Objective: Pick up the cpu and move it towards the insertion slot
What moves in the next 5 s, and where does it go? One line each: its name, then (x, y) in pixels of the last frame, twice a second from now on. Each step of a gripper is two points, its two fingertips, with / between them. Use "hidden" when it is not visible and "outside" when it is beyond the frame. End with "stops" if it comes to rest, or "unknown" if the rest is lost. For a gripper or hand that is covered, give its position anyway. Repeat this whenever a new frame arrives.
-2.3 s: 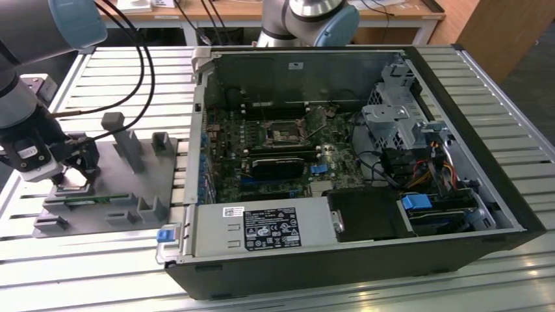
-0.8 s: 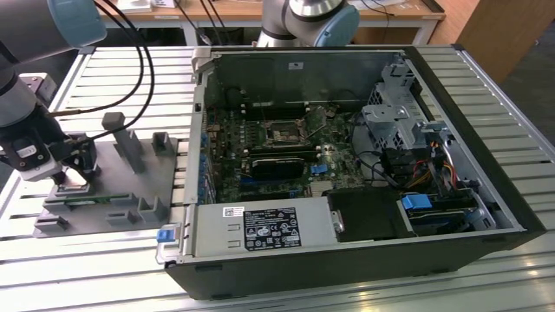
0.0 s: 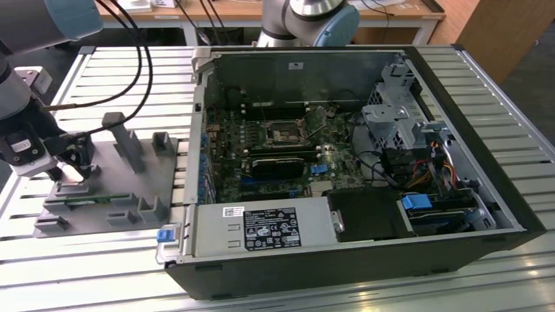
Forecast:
square silver CPU: (70, 175) (68, 172) (66, 171) (64, 169) (62, 167) (62, 167) (61, 165) (60, 164) (59, 163) stops
gripper: (85, 175)/(59, 176) (83, 172)/(57, 174) (82, 171)/(56, 173) (81, 170)/(54, 171) (79, 168)/(53, 170) (78, 166)/(51, 168) (77, 166)/(51, 168) (77, 165)/(50, 167) (76, 164)/(49, 165) stops

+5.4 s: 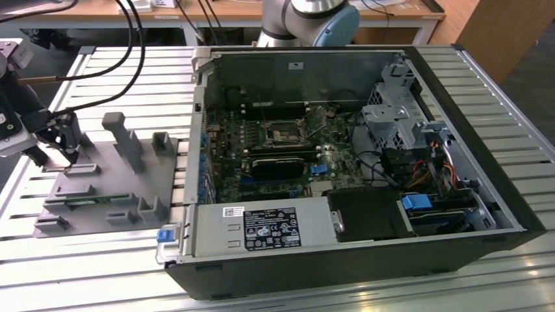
square silver CPU: (56, 159) (55, 158) (54, 157) (53, 156) (52, 155) (51, 154) (50, 153) (49, 153) stops
gripper: (72, 159)/(44, 161) (71, 158)/(43, 160) (70, 157)/(42, 159) (69, 156)/(41, 157) (68, 155)/(40, 156) (67, 154)/(39, 155) (66, 152)/(38, 154) (65, 151)/(37, 153) (64, 150)/(36, 152) stops

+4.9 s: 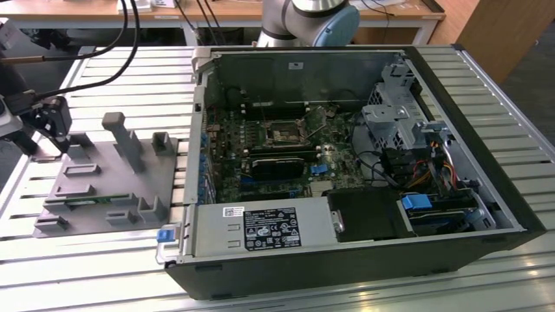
square silver CPU: (46, 150) (46, 148) (44, 147) (43, 146) (42, 144) (42, 143) (41, 142) (40, 141) (38, 139) (37, 137) (35, 135)
gripper: (63, 148)/(34, 150) (62, 147)/(33, 149) (61, 146)/(32, 148) (60, 145)/(31, 147) (59, 144)/(30, 146) (58, 143)/(29, 145) (57, 142)/(28, 144) (57, 141)/(27, 142) (55, 139)/(25, 141) (53, 137)/(23, 138) (51, 134)/(21, 136)

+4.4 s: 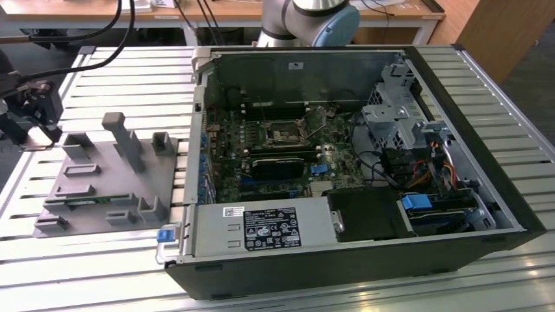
square silver CPU: (37, 138) (35, 136) (33, 133) (31, 131) (29, 128) (26, 125) (24, 123) (23, 121) stops
gripper: (54, 138)/(24, 139) (52, 135)/(21, 136) (50, 132)/(19, 134) (48, 130)/(17, 131) (46, 127)/(15, 129) (44, 125)/(12, 126) (42, 122)/(10, 124) (41, 120)/(8, 122) stops

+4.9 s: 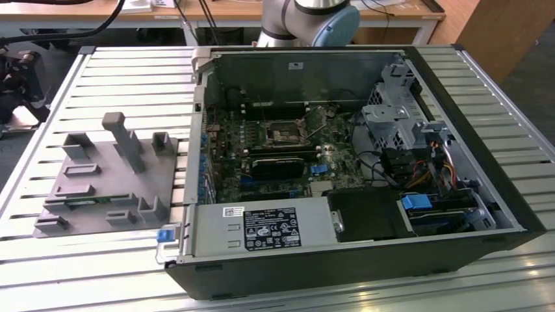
square silver CPU: (23, 118) (22, 116) (21, 114) (22, 112) (24, 112) (27, 111) (28, 110) (28, 108) (25, 105) (22, 102) (19, 98)
gripper: (41, 117)/(8, 119) (38, 113)/(5, 115) (38, 112)/(4, 113) (40, 111)/(6, 113) (42, 111)/(9, 113) (45, 111)/(12, 113) (48, 111)/(15, 113) (46, 108)/(13, 110) (43, 104)/(9, 106) (41, 100)/(6, 102) (38, 97)/(3, 98)

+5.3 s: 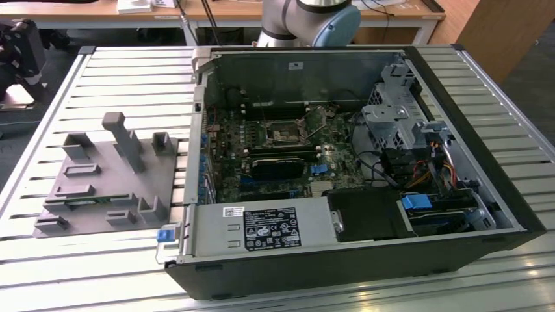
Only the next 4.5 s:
square silver CPU: (16, 96) (13, 92) (11, 88) (8, 85) (11, 84) (14, 84) (16, 83) (18, 83) stops
gripper: (36, 95)/(1, 96) (33, 90)/outside (29, 85)/outside (27, 82)/outside (30, 82)/outside (34, 82)/outside (33, 80)/outside (33, 79)/outside (37, 79)/outside (42, 79)/(4, 80)

